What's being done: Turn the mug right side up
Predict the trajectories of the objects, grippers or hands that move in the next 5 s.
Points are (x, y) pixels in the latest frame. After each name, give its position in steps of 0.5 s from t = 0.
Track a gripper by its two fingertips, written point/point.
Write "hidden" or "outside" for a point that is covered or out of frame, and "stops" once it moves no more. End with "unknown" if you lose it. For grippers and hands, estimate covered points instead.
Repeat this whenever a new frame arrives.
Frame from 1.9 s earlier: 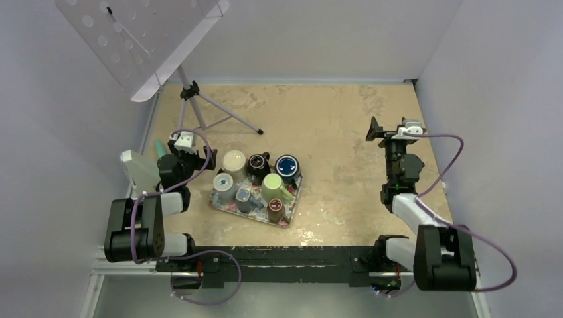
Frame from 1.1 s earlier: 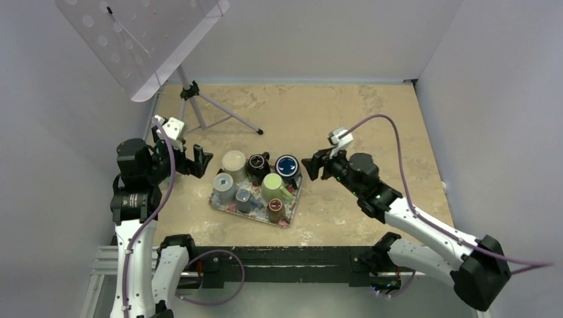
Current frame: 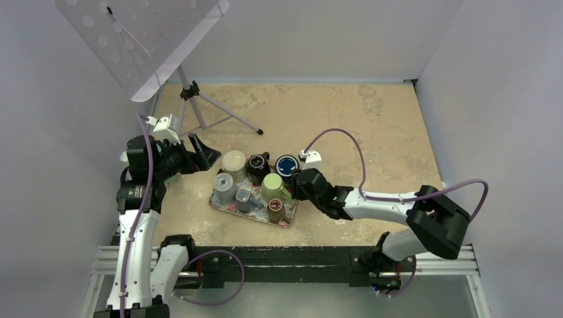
dark blue mug: (287, 168) (288, 168) (296, 158) (300, 127) (292, 126) (286, 121) (271, 122) (263, 146) (262, 146) (290, 134) (341, 118)
robot's left gripper: (199, 155)/(219, 152) (203, 157)/(220, 155) (223, 158)/(234, 157) (266, 132)/(272, 126) (283, 127)/(285, 122) (289, 122)/(290, 122) (268, 137)/(268, 140) (252, 152)/(250, 153) (250, 149)/(248, 150) (270, 136)/(250, 150) (262, 144)/(250, 173)
robot's right gripper: (290, 185)/(300, 183) (287, 185)/(289, 184) (294, 173)/(296, 172) (293, 145)/(294, 145) (285, 145)/(285, 145) (283, 147)/(287, 147) (313, 128)/(333, 131) (270, 115)/(294, 110) (266, 137)/(286, 130) (287, 134)/(289, 134) (371, 108)/(373, 108)

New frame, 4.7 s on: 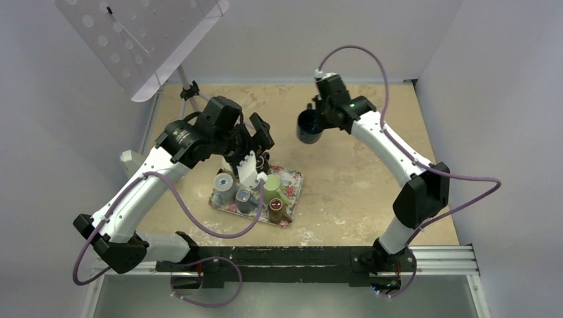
dark blue mug: (310, 126) (364, 112) (364, 118) stops
light green mug: (272, 188) (272, 188) (272, 188) (272, 188) (272, 188) (276, 185) (278, 184) (287, 161) (300, 141) (306, 135) (377, 131)
robot's left gripper: (269, 127)/(250, 147) (259, 166)/(249, 194) (264, 163)/(258, 189) (290, 179)/(279, 195) (287, 186)/(277, 197) (296, 179)/(289, 189) (295, 187)/(294, 190) (306, 157)/(306, 159) (313, 124)/(314, 125) (318, 116)/(319, 117) (286, 107)/(300, 125)
robot's right gripper: (321, 122)/(323, 122) (375, 113)/(377, 113) (367, 114)/(381, 116) (374, 98)/(397, 102) (369, 114)/(392, 118) (367, 114)/(390, 117) (366, 117)/(389, 120) (356, 124)/(378, 126) (313, 148)/(326, 144) (305, 140)/(305, 139) (371, 128)/(373, 128)

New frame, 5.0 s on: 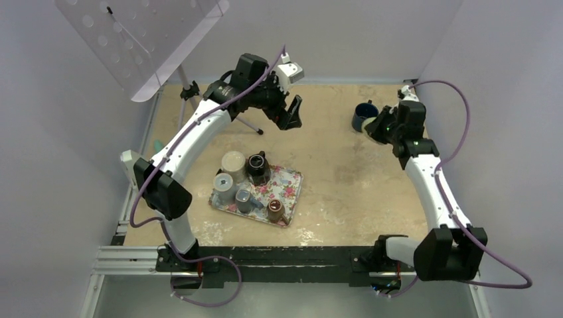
light green mug: (376, 131) (399, 135) (408, 135) stops
small brown mug: (276, 210) (276, 210) (276, 210) (276, 210) hidden (278, 184) (285, 165) (294, 142) (318, 139) (363, 145) (369, 151)
robot's left gripper: (287, 106)/(301, 124) (281, 151)/(284, 175) (283, 179)/(275, 203) (290, 221)/(280, 234) (290, 212)/(283, 222) (290, 202)/(289, 203) (298, 136)/(299, 137) (309, 130)/(309, 131) (294, 118)/(308, 125) (272, 120)/(285, 140) (270, 178)/(266, 200)
robot's right gripper: (367, 127)/(369, 128) (398, 139)/(399, 140) (393, 129)/(407, 133) (397, 120)/(423, 126) (394, 123)/(421, 130) (379, 124)/(405, 130) (332, 142)/(347, 140) (298, 153)/(302, 148) (299, 133)/(300, 133) (357, 148)/(358, 148) (360, 153)/(362, 153)

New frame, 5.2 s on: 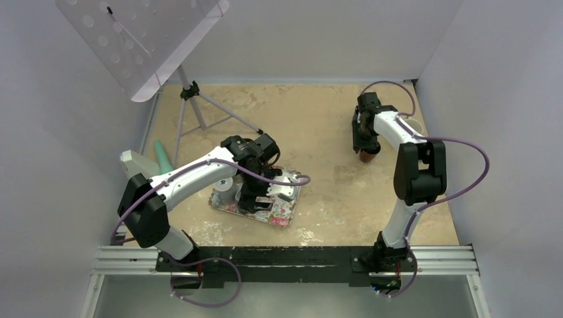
small blue-grey mug: (245, 200) (245, 200) (257, 183) (280, 151) (300, 135) (321, 128) (340, 142) (346, 146) stops
black mug with white interior: hidden hidden hidden (258, 168) (258, 168) (258, 168) (258, 168) (259, 171) (260, 182) (259, 196) (256, 196)
robot's left gripper: (262, 191)/(254, 213) (259, 197)/(256, 208) (273, 188)/(273, 190) (292, 132)/(293, 132) (302, 126)/(303, 126) (265, 105)/(283, 121) (252, 125)/(267, 143) (255, 151)/(269, 167) (267, 173)/(271, 188) (266, 183)/(261, 204) (272, 181)/(276, 197)
robot's right gripper: (357, 152)/(365, 152) (356, 141)/(369, 141) (351, 133)/(365, 133) (301, 157)/(311, 151) (292, 145)/(293, 145) (320, 131)/(322, 131) (335, 147)/(337, 147) (334, 146)/(341, 145) (333, 139)/(344, 138) (334, 137)/(345, 135) (334, 135)/(349, 133)

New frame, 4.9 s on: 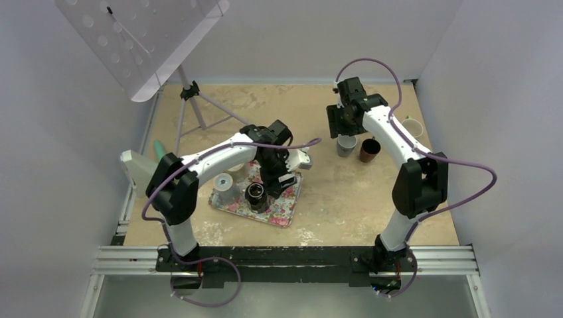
black mug with white interior: (257, 197) (249, 192) (263, 175) (276, 156) (295, 147) (323, 149) (348, 182) (346, 202) stops
cream mug: (234, 165) (234, 165) (234, 165) (234, 165) (234, 165) (234, 165) (234, 165) (234, 165) (234, 165) (244, 171) (261, 180)
robot's left gripper: (273, 179)/(278, 197) (269, 187)/(269, 188) (279, 162)/(281, 163) (289, 135)/(291, 135) (293, 130)/(295, 130) (268, 117)/(285, 129) (254, 134)/(269, 150) (244, 150)/(255, 169) (223, 151)/(238, 169) (238, 161)/(249, 177) (261, 172)/(267, 192)
robot's right gripper: (334, 137)/(349, 134) (336, 134)/(351, 132) (330, 137)/(352, 136) (292, 154)/(304, 156) (280, 155)/(282, 156) (323, 147)/(325, 147) (334, 190)/(336, 190) (326, 207)/(338, 205) (316, 194)/(336, 192) stops

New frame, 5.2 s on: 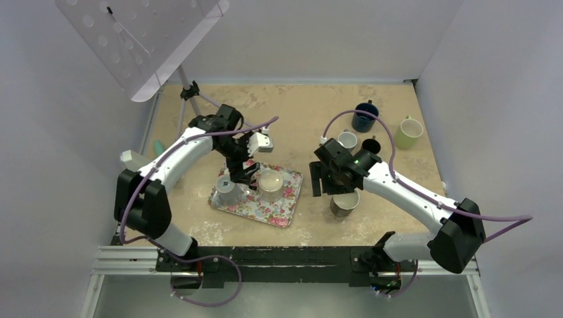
cream mug: (270, 184) (271, 184) (272, 181) (281, 156) (291, 133) (297, 133) hidden hidden (419, 166) stops
robot's left gripper: (248, 163)/(250, 184) (255, 176)/(255, 190) (258, 183)/(258, 186) (267, 155)/(268, 156) (279, 146)/(280, 146) (285, 150)/(286, 150) (262, 140)/(275, 153) (234, 150)/(247, 170) (212, 172)/(224, 190) (205, 193)/(217, 207) (218, 190)/(223, 197)
robot's right gripper: (315, 194)/(336, 192) (314, 191)/(335, 188) (315, 191)/(336, 188) (283, 166)/(301, 164) (289, 144)/(300, 150) (294, 135)/(294, 135) (366, 124)/(367, 124) (419, 156)/(420, 157) (406, 164)/(407, 165) (399, 162)/(406, 165) (402, 153)/(418, 160)

